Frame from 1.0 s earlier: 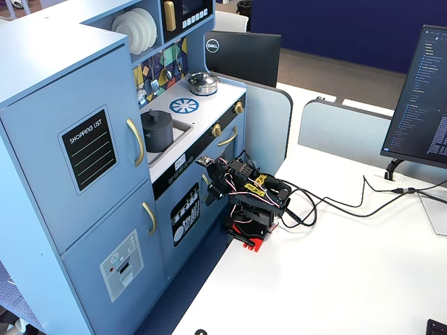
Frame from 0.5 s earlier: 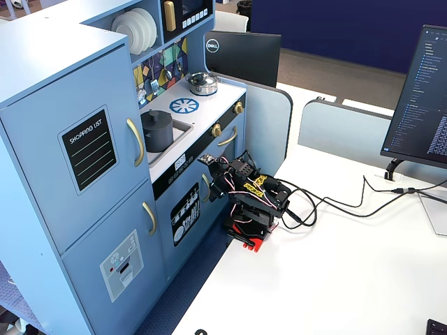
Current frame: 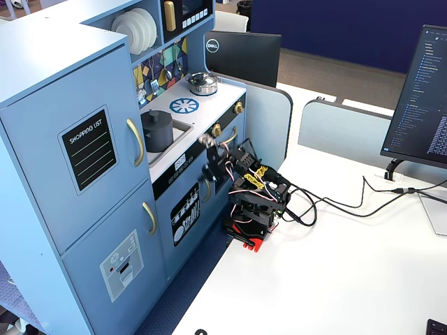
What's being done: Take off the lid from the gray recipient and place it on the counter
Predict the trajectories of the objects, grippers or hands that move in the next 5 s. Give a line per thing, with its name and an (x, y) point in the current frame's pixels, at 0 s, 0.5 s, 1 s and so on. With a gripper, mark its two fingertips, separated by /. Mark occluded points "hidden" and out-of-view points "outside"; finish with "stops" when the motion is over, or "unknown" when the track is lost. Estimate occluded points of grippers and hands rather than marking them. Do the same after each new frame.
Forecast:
round gray lid: (156, 119) (156, 119) (156, 119) (157, 121) (156, 119) (156, 113) (183, 97) (191, 99) (193, 107) (196, 114) (198, 116)
black robot gripper: (196, 181)/(199, 177) (172, 130)/(180, 124) (157, 123)/(168, 116) (150, 123)/(158, 115) (145, 119)/(150, 115) (147, 112)/(152, 108) (177, 95)/(181, 92) (186, 97)/(190, 95) (188, 105)/(192, 102) (190, 113)/(194, 110) (192, 114)/(196, 112)

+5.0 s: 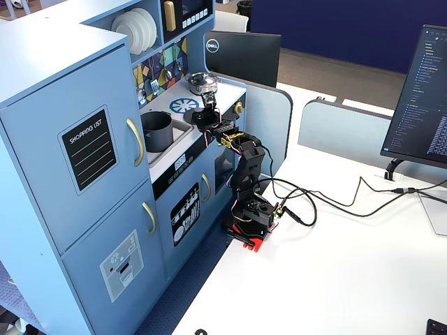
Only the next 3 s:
black robot gripper: (192, 114)/(196, 112) (183, 113)/(198, 110) (189, 120)/(200, 117) (203, 186)/(205, 182) (206, 203)/(206, 198) (207, 206)/(207, 202) (207, 209)/(207, 205)

